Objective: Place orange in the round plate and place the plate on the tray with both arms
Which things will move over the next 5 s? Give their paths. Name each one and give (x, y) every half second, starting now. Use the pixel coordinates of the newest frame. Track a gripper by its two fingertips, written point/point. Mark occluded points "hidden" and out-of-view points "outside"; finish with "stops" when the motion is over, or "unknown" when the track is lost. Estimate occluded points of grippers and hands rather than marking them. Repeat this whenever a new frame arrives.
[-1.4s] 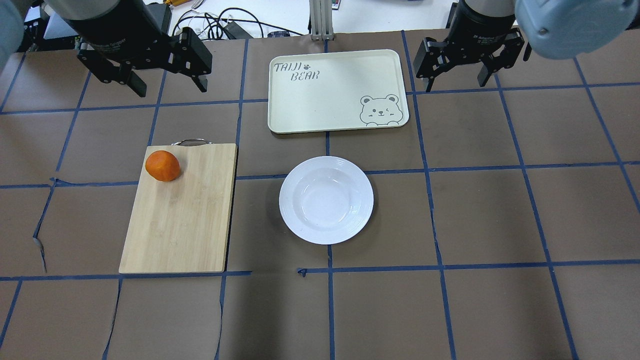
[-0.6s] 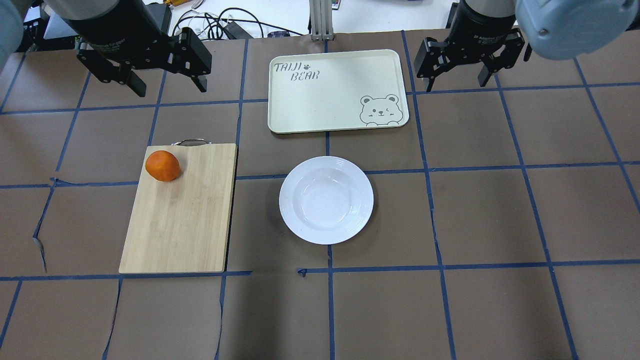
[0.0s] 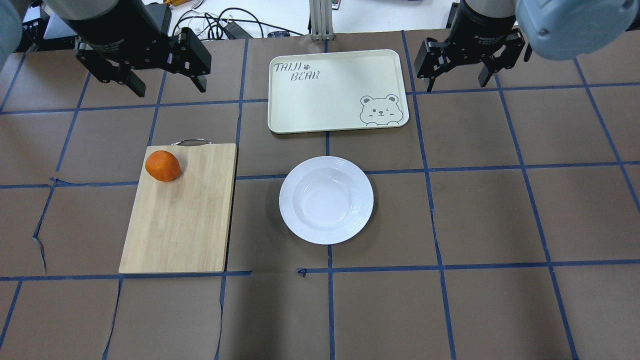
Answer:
orange: (162, 166) (162, 166) (162, 166) (162, 166) (162, 166) (162, 166) (162, 166) (162, 166) (168, 160) (211, 150) (285, 164)
robot's left gripper: (144, 93)/(200, 88) (144, 93)/(200, 88) (144, 93)/(200, 88) (144, 93)/(200, 88) (146, 114)/(197, 110) (127, 151)/(169, 147) (132, 160)/(169, 159) (143, 161)/(177, 161) (156, 160)/(181, 158) (200, 151)/(227, 144) (274, 164)/(299, 152)
robot's right gripper: (429, 88)/(479, 84) (428, 90)/(477, 86) (428, 92)/(477, 87) (428, 92)/(477, 88) (427, 92)/(476, 88) (427, 92)/(476, 88) (426, 94)/(475, 90) (425, 97)/(474, 93) stops

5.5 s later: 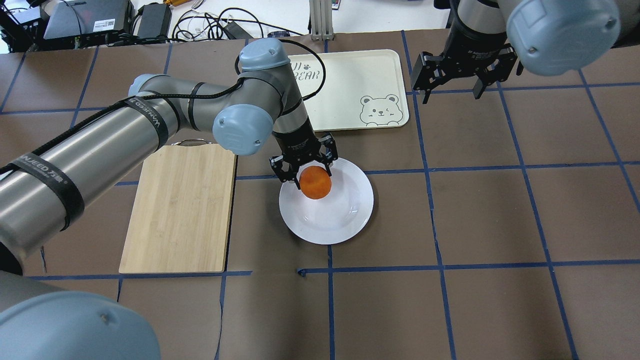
orange: (315, 182) (322, 203) (323, 212) (322, 212) (322, 212) (321, 212) (318, 212) (316, 200) (314, 181) (318, 160) (320, 147)
white round plate: (326, 200) (326, 200) (326, 200) (326, 200) (326, 200) (325, 200) (322, 200) (324, 197) (329, 184) (335, 166) (336, 152)
robot's left gripper: (303, 183)/(328, 171) (289, 172)/(324, 155) (226, 140)/(261, 123) (163, 122)/(205, 111) (151, 106)/(200, 96) (141, 104)/(192, 97) (148, 111)/(200, 106) stops
robot's right gripper: (425, 100)/(473, 96) (424, 103)/(471, 99) (401, 132)/(443, 133) (369, 169)/(403, 175) (358, 187)/(390, 197) (354, 190)/(383, 202) (345, 192)/(371, 203) (353, 198)/(360, 200) (356, 188)/(358, 189) (359, 162)/(360, 162) (361, 151)/(363, 152)

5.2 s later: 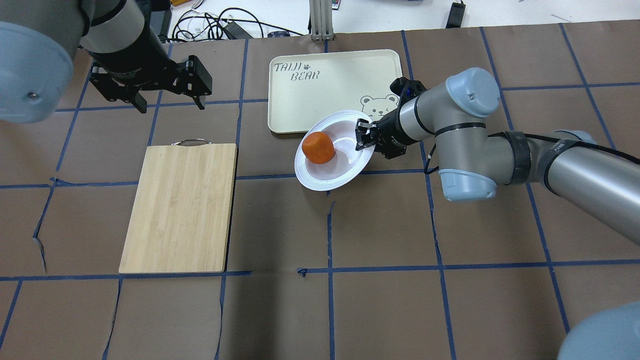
orange: (318, 147) (314, 98) (313, 54) (321, 72) (321, 75) (305, 76) stops
white round plate: (335, 150) (332, 98) (329, 52) (334, 67) (333, 73) (319, 81) stops
robot's right gripper: (359, 146)/(361, 146) (355, 95)/(357, 95) (352, 47)/(353, 48) (349, 54)/(349, 54) (353, 63)/(353, 63) (359, 48)/(375, 58) (384, 44)/(411, 62) (395, 63)/(436, 74) (416, 82)/(467, 85) (442, 82)/(493, 83) (444, 90)/(495, 91)

